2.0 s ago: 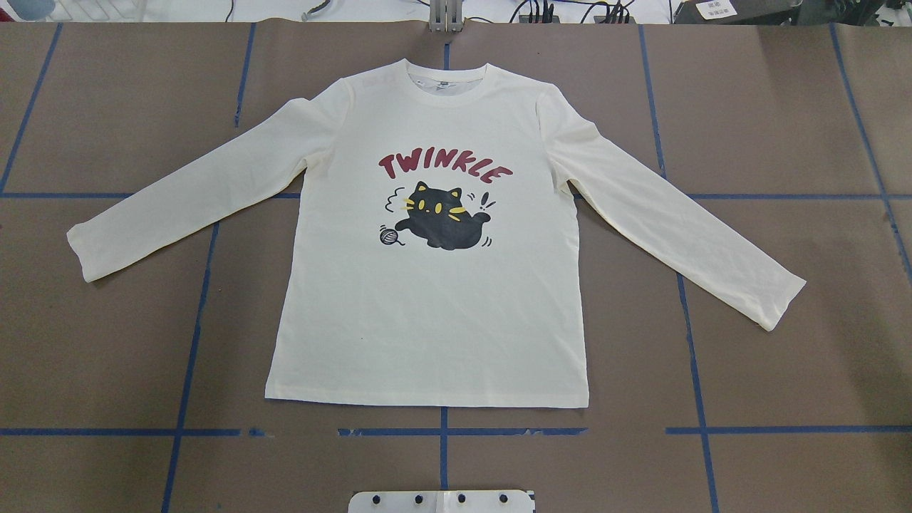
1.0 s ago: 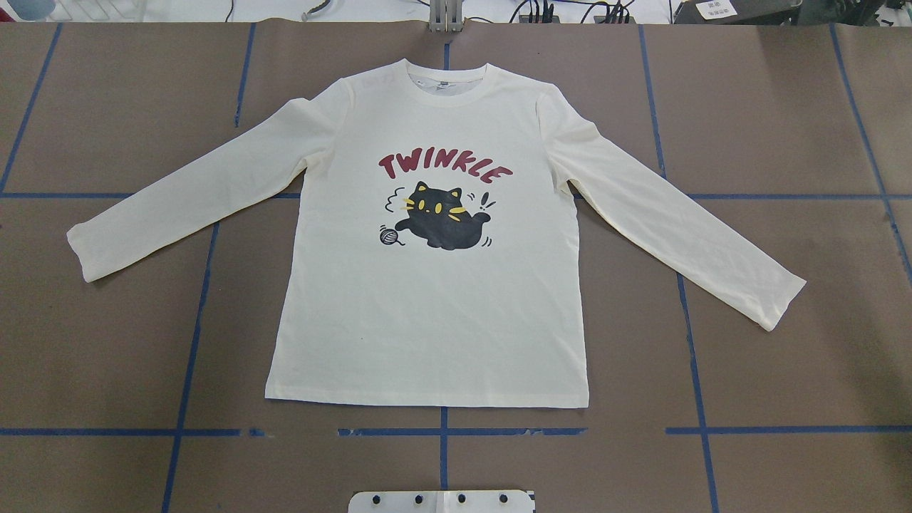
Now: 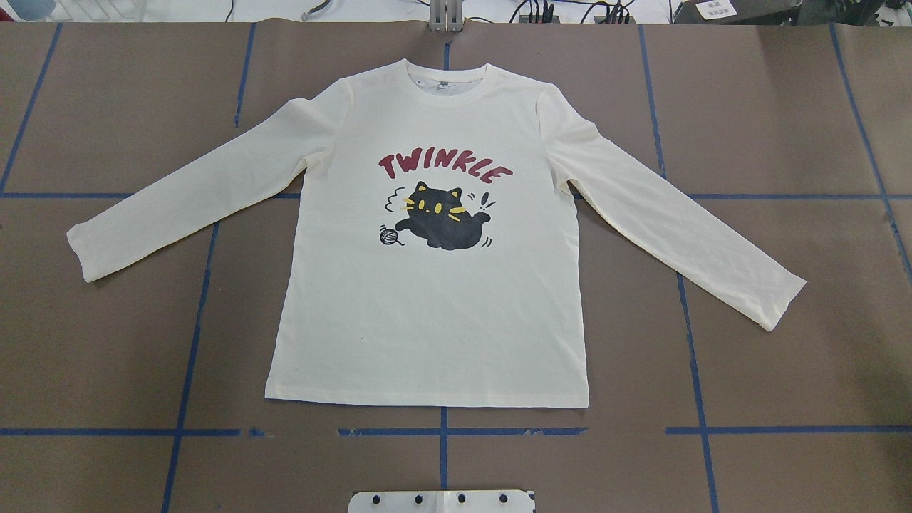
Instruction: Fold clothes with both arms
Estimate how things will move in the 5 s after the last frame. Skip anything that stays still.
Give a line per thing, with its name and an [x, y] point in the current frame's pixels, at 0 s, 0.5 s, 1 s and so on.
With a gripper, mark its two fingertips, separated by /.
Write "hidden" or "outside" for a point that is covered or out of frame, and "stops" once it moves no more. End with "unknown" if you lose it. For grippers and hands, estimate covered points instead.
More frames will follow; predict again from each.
white long-sleeve cat shirt: [436, 237] [436, 237] [436, 237] [436, 237] [436, 237] [436, 237] [436, 237] [432, 236] [420, 234] [407, 234] [404, 236]
robot's right gripper: outside [841, 251]/[886, 247] [798, 272]/[839, 270] [784, 277]/[819, 276] [780, 284]/[812, 282] [782, 286]/[808, 285] [788, 284]/[788, 284] [767, 259]/[768, 259] [642, 153]/[643, 153] [490, 67]/[491, 67] [374, 119]/[375, 120]

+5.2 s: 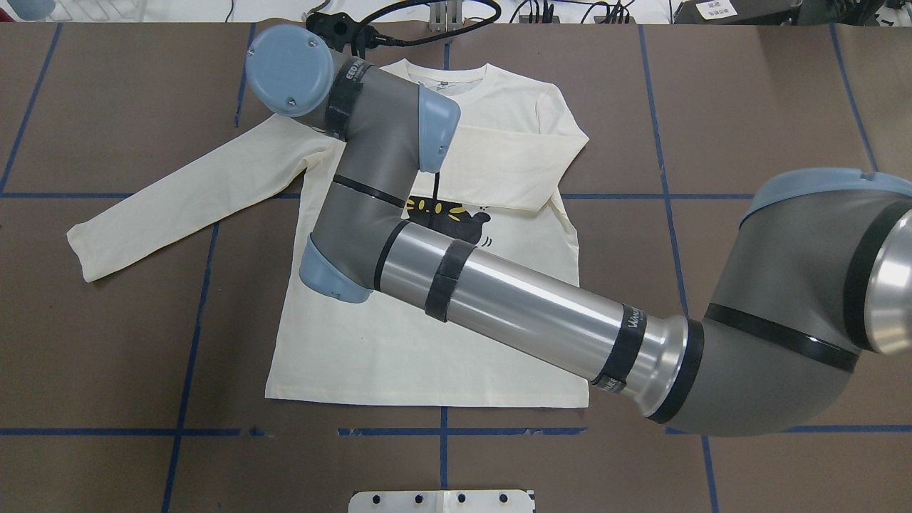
robot's left gripper: outside outside outside [71, 166]/[109, 195] [102, 226]/[146, 250] [61, 256]/[100, 287] [73, 264]/[97, 285] [78, 263]/[97, 282] [80, 263]/[98, 280] [88, 251]/[88, 252] [122, 186]/[122, 187]
robot's right gripper: [352, 123]/[354, 124] [310, 100]/[354, 113] [362, 73]/[418, 85] [479, 68]/[537, 74] [633, 107]/[690, 101] [742, 138]/[798, 127] [757, 139]/[812, 128] [757, 138]/[813, 126] [757, 137]/[813, 126] [758, 138]/[814, 127] [772, 142]/[827, 130]

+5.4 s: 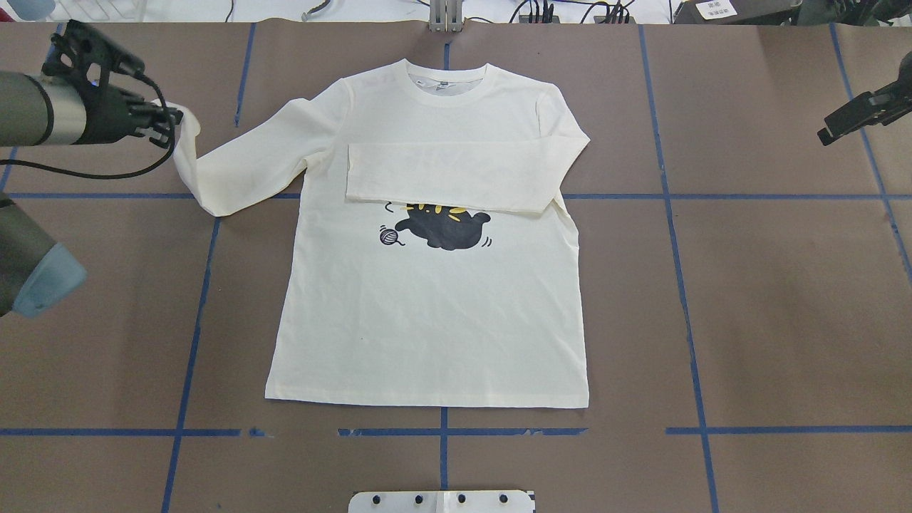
robot's left gripper: [183, 112]/[184, 113] [319, 34]/[320, 34] [457, 111]/[458, 111] [510, 150]/[513, 150] [528, 154]/[575, 158] [475, 159]/[533, 176] [343, 131]/[396, 159] [269, 110]/[315, 146] [230, 110]/[271, 147] stops
robot's right gripper: [828, 139]/[883, 120] outside outside outside outside [872, 138]/outside [687, 135]/[742, 125] [524, 142]/[579, 136] [459, 148]/[511, 144] [461, 172]/[504, 165] [472, 180]/[498, 174]

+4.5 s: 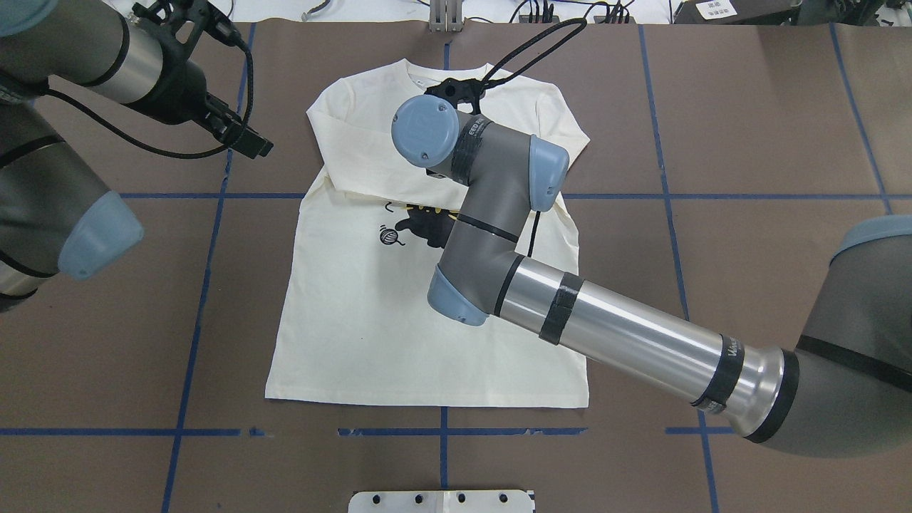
robot's left gripper: [227, 112]/[268, 149] [226, 113]/[267, 150] [226, 114]/[267, 150] [226, 115]/[268, 151] [229, 116]/[272, 150] [229, 115]/[273, 149] [234, 122]/[281, 150] [267, 184]/[318, 196] [264, 273]/[313, 275] [255, 350]/[295, 346] [266, 387]/[298, 382]
robot's right gripper: [461, 172]/[503, 165] [472, 180]/[498, 174] [485, 178]/[493, 176] [495, 173]/[495, 173] [539, 158]/[539, 158] [568, 145]/[569, 145] [528, 157]/[563, 151] [533, 215]/[586, 224] [545, 330]/[599, 353] [552, 347]/[605, 373] [555, 347]/[608, 372]

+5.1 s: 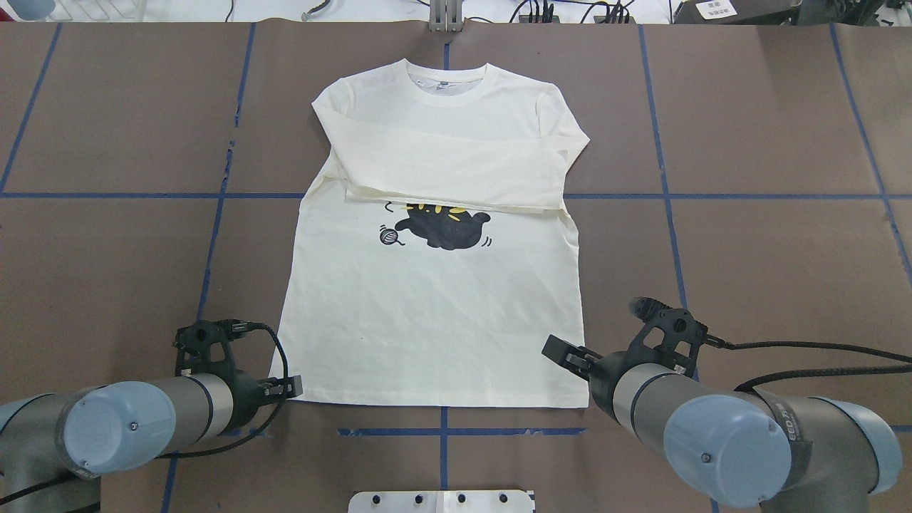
white long-sleeve cat shirt: [437, 242] [437, 242] [437, 242] [437, 242] [437, 242] [437, 242] [437, 242] [437, 242] [441, 265] [444, 288] [448, 331]
robot's left gripper: [266, 388]/[298, 383] [264, 390]/[296, 385] [264, 391]/[294, 386] [280, 389]/[280, 389] [282, 389]/[283, 389] [288, 389]/[288, 389] [288, 389]/[289, 388] [288, 388]/[289, 388] [290, 387]/[290, 387] [294, 397]/[295, 397] [257, 446]/[258, 446]
robot's right gripper: [555, 346]/[609, 372] [556, 346]/[609, 372] [556, 346]/[609, 372] [556, 346]/[609, 372] [556, 357]/[607, 383] [566, 381]/[604, 400] [575, 393]/[608, 408] [577, 399]/[598, 409] [585, 406]/[585, 407] [602, 403]/[602, 403] [646, 461]/[646, 461]

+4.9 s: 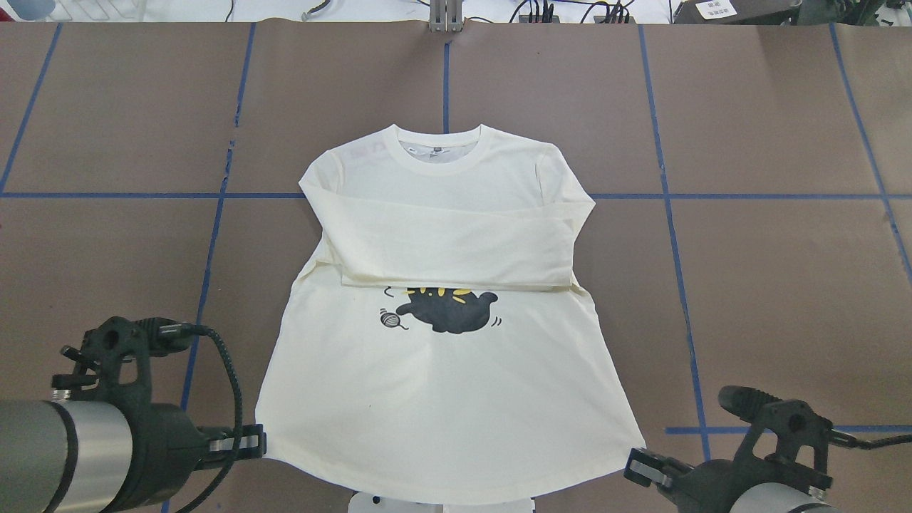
white long-sleeve cat shirt: [447, 329] [449, 328] [446, 256] [445, 248] stops
robot's left gripper: [264, 439]/[265, 439] [259, 405]/[260, 405] [261, 259]/[262, 259] [285, 186]/[286, 187] [308, 181]/[309, 181] [315, 180]/[317, 180] [291, 179]/[329, 189] [266, 245]/[314, 255] [276, 299]/[320, 306] [277, 311]/[316, 317] [289, 318]/[314, 323]
robot's right gripper: [639, 455]/[639, 455] [659, 411]/[659, 411] [634, 279]/[635, 279] [611, 204]/[612, 204] [590, 193]/[590, 193] [586, 196]/[586, 196] [568, 197]/[600, 204] [565, 209]/[617, 215] stops

